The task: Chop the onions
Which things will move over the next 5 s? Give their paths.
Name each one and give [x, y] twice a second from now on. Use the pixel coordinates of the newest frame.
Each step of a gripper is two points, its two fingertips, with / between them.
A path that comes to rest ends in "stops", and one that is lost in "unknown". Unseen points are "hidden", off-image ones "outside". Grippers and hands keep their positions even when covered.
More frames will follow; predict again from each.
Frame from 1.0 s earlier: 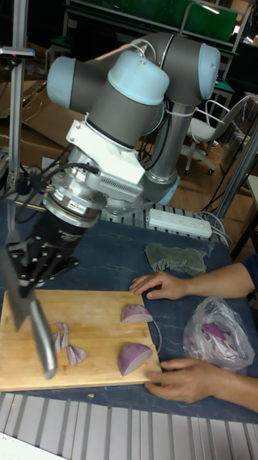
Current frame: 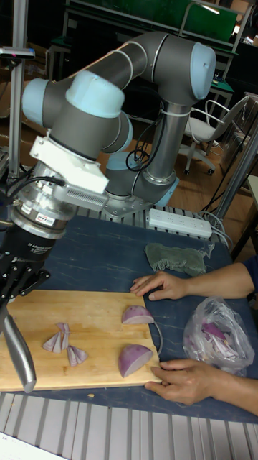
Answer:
steel kitchen knife: [10, 334] [7, 334] [5, 331] [3, 327] [6, 324] [8, 321] [10, 318] [12, 316] [10, 316] [8, 317] hidden
black robot gripper: [0, 308]/[2, 310] [0, 309]/[1, 311] [0, 306]/[1, 308] [0, 300]/[1, 302] [0, 300]/[2, 302] [0, 301]/[3, 302] [1, 299]/[5, 300] [2, 298]/[7, 299] [1, 297]/[5, 298] [0, 296]/[4, 297] outside

